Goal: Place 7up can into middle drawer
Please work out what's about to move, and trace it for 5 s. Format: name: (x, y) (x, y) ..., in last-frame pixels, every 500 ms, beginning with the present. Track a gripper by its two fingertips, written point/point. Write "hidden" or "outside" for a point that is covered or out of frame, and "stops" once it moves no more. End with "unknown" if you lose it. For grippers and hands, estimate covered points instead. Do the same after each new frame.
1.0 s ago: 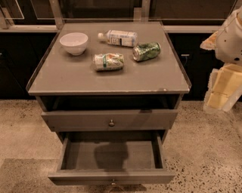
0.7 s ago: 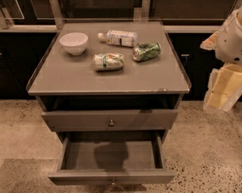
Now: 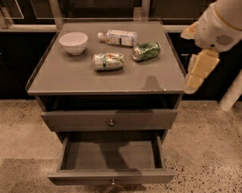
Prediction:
robot gripper: (189, 92)/(181, 35) (167, 80)/(161, 34) (160, 78)/(155, 36) (153, 78)/(150, 36) (137, 76)/(132, 35) (123, 74)/(116, 34) (119, 76)/(110, 39) (117, 77)/(109, 47) (113, 72)/(109, 53) (113, 71)/(109, 54) (114, 72)/(110, 54)

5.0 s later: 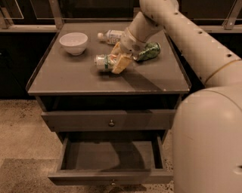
7up can: (110, 63) (116, 66) (120, 80) (119, 83) (121, 99) (124, 117) (126, 129) (129, 139) (131, 153) (131, 155) (131, 155)
robot gripper: (114, 72)/(110, 54) (121, 77)/(119, 57) (125, 93)/(123, 70) (123, 96)/(122, 74) (124, 113)/(125, 90) (126, 131)/(129, 109) (127, 143)/(131, 121) (128, 153)/(134, 134) (129, 165)/(136, 151) (129, 165)/(136, 153) (130, 165)/(137, 153)

